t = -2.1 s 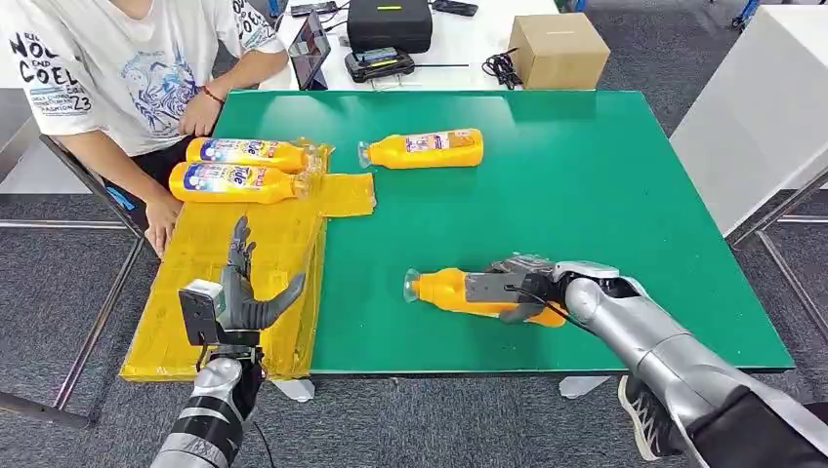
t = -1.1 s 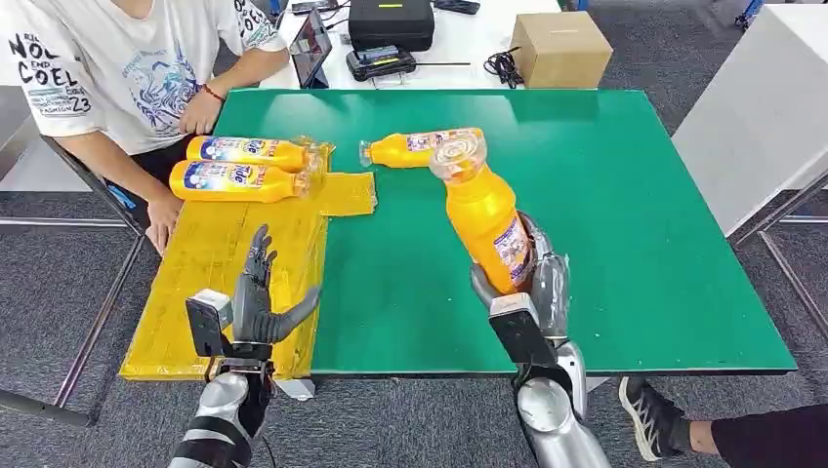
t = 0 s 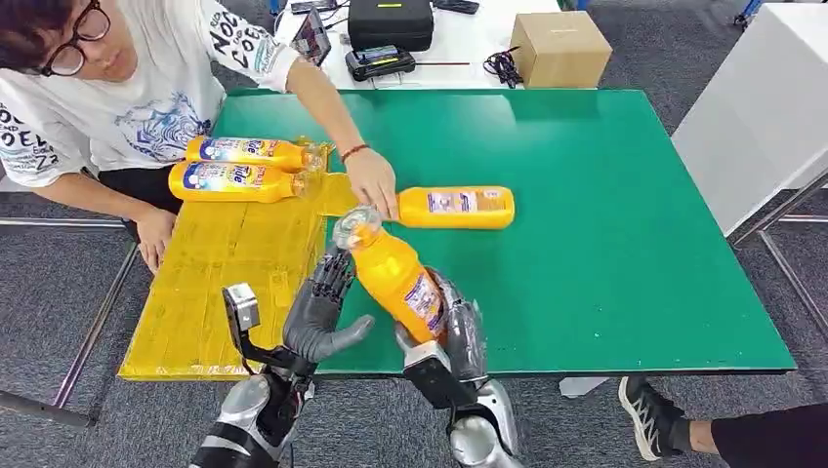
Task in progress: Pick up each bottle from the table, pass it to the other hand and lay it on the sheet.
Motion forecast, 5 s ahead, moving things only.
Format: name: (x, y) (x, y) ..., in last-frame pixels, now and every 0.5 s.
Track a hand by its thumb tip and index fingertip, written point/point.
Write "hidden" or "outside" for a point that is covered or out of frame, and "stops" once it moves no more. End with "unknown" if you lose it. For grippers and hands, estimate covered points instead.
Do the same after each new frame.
orange detergent bottle: (395, 278) (361, 295) (339, 306) (331, 305) (314, 293) (286, 269) (266, 244) (256, 239) (250, 252) (246, 268) (247, 269)
orange detergent bottle: (448, 207) (464, 261) (474, 293) stops
left robot hand: (373, 319)/(335, 249) (370, 319)/(344, 245) (365, 316)/(352, 251) (356, 313)/(350, 263) (341, 299)/(326, 252) (315, 267)/(289, 224) (301, 245)/(247, 213) (286, 257)/(270, 218) (275, 276)/(296, 230) (269, 287)/(292, 244) (276, 291)/(292, 240)
right robot hand: (399, 327)/(431, 270) (371, 344)/(396, 285) (351, 354)/(369, 292) (343, 355)/(357, 288) (343, 347)/(365, 271) (358, 324)/(397, 238) (381, 301)/(413, 218) (373, 311)/(401, 212) (344, 322)/(385, 212) (318, 321)/(375, 215) (317, 323)/(370, 219)
human hand on the left: (172, 230)/(158, 270) (172, 232)/(159, 268) (172, 232)/(161, 265) (173, 227)/(161, 266) (175, 221)/(161, 265) (177, 216)/(164, 255) stops
human hand on the right: (367, 207)/(393, 217) (380, 263)/(406, 274) (339, 253)/(363, 263) (222, 148)/(240, 157) (158, 95)/(172, 107) (169, 111)/(183, 123) (177, 120)/(191, 132) (181, 124)/(194, 135) stops

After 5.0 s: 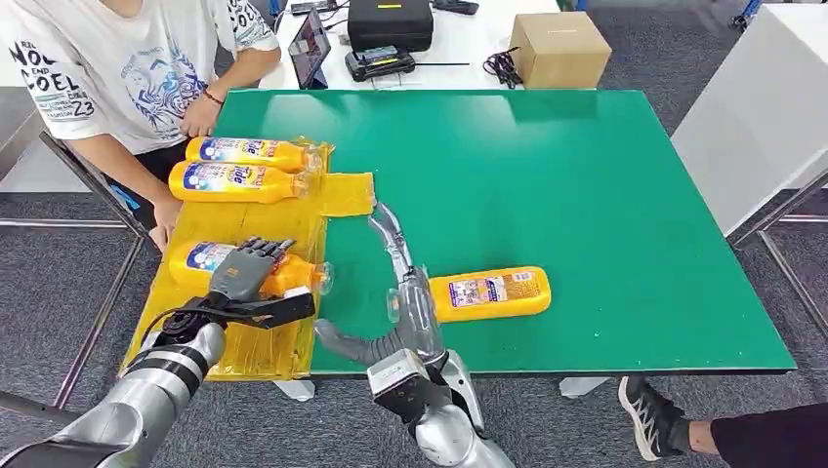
orange detergent bottle: (247, 269) (248, 277) (250, 281) (250, 281) (250, 281) (238, 258) (219, 220) stops
left robot hand: (276, 291)/(292, 240) (281, 296)/(290, 242) (290, 300)/(292, 244) (287, 281)/(287, 230) (238, 250)/(222, 198) (215, 243)/(181, 194) (249, 268)/(193, 220) (287, 281)/(223, 221) (300, 286)/(239, 221) (309, 287)/(254, 221) (314, 290)/(264, 222)
right robot hand: (317, 323)/(370, 219) (317, 326)/(369, 221) (316, 330)/(364, 225) (316, 331)/(364, 229) (324, 333)/(368, 234) (372, 326)/(406, 236) (444, 312)/(468, 236) (459, 313)/(471, 243) (468, 315)/(470, 247) (474, 315)/(467, 244) (483, 310)/(476, 244)
human hand on the left: (177, 216)/(166, 252) (180, 217)/(168, 252) (181, 219)/(169, 255) (181, 219)/(168, 253) (177, 243)/(155, 283) (175, 234)/(154, 279) (164, 208)/(160, 254) (156, 216)/(160, 262) stops

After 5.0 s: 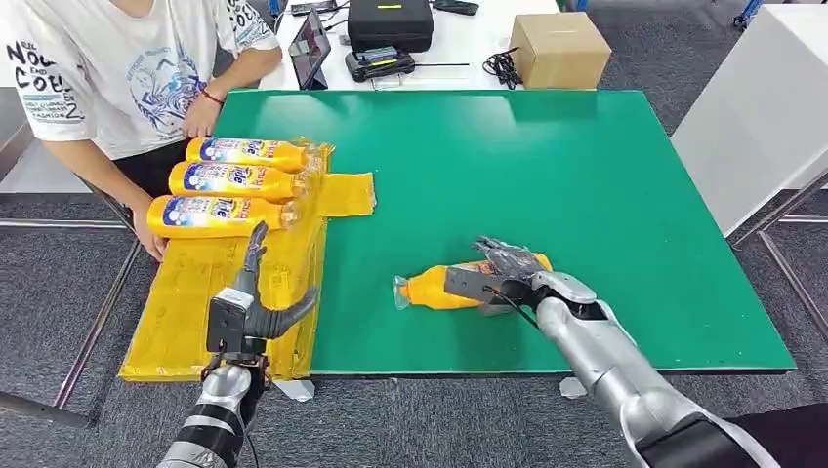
orange detergent bottle: (476, 282) (480, 278) (480, 267) (459, 230) (479, 234) (465, 256) (402, 282) (364, 295) (331, 304) (323, 304) (319, 289)
left robot hand: (314, 290)/(264, 222) (320, 287)/(269, 222) (325, 285)/(274, 222) (327, 288)/(276, 229) (343, 296)/(303, 230) (365, 308)/(336, 234) (379, 318)/(354, 241) (373, 317)/(348, 247) (366, 315)/(349, 259) (356, 314)/(342, 272) (354, 293)/(337, 253)
right robot hand: (483, 310)/(476, 244) (490, 304)/(480, 247) (492, 294)/(485, 245) (466, 273)/(489, 220) (476, 279)/(513, 229) (460, 301)/(497, 252) (406, 329)/(433, 274) (375, 342)/(394, 285) (349, 352)/(360, 292) (341, 352)/(351, 288) (328, 341)/(364, 257)

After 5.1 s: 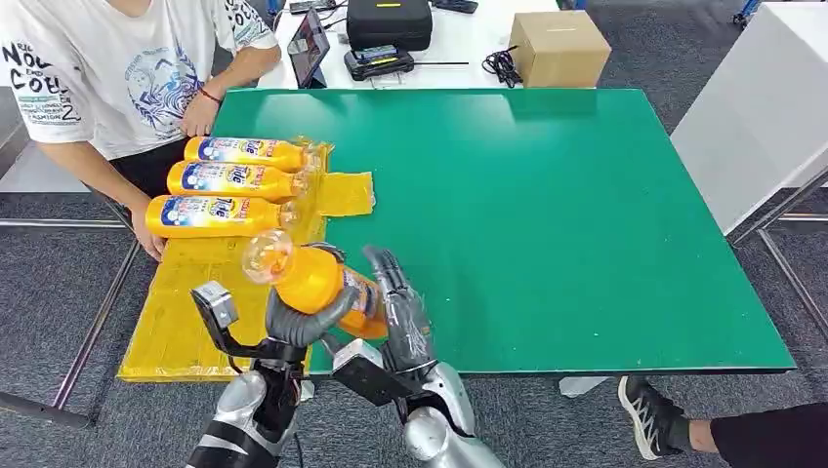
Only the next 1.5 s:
orange detergent bottle: (318, 286) (286, 261) (262, 253) (248, 248)
left robot hand: (354, 288)/(336, 248) (320, 259)/(295, 225) (288, 268)/(289, 224) (269, 274)/(286, 224)
right robot hand: (325, 339)/(367, 249) (374, 322)/(409, 226) (386, 319)/(420, 217) (393, 318)/(427, 211)

